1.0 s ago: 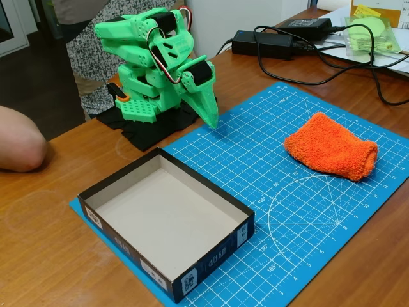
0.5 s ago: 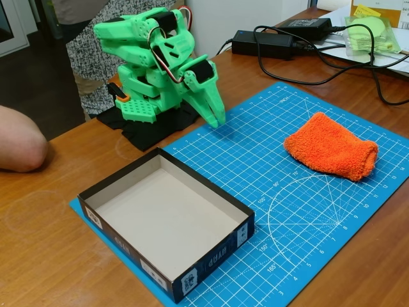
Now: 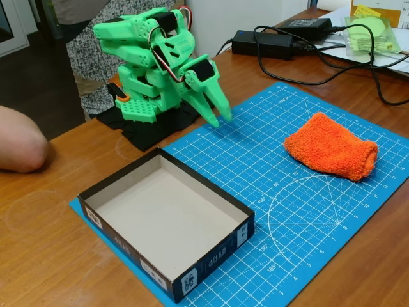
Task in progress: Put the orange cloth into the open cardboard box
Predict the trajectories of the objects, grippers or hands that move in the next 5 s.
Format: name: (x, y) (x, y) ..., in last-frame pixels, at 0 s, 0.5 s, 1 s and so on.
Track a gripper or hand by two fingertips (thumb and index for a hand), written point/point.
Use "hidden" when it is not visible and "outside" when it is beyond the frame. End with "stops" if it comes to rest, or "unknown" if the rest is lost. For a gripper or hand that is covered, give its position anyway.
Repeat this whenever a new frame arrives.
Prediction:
orange cloth: (332, 147) (332, 147) (332, 147) (332, 147) (331, 148) (330, 149) (335, 158) (334, 165) (334, 144) (268, 138) (186, 138)
human hand on the right: outside outside outside outside (19, 305)/(63, 278) (33, 306)/(58, 295) outside outside outside outside outside
gripper: (219, 127)/(228, 124) (222, 111)/(240, 92) (266, 159)/(311, 155) (330, 137)/(372, 123) (309, 142)/(343, 131) (304, 151)/(337, 137) (317, 168)/(344, 156) (325, 170)/(328, 169) (332, 144)/(336, 144) (293, 101)/(297, 101) (180, 123)/(181, 123)

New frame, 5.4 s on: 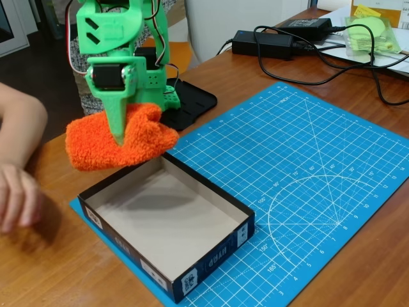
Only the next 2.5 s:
orange cloth: (120, 138) (130, 162) (137, 191) (139, 212) (139, 216) (139, 216)
human hand on the left: (0, 208)/(0, 228) (0, 217)/(4, 237) (0, 214)/(1, 232) (0, 216)/(0, 233) (0, 217)/(4, 239) (0, 219)/(1, 237)
gripper: (130, 152)/(128, 152) (138, 177)/(135, 177) (144, 202)/(141, 204) (146, 216)/(136, 221) (142, 194)/(116, 209) (204, 120)/(204, 120)

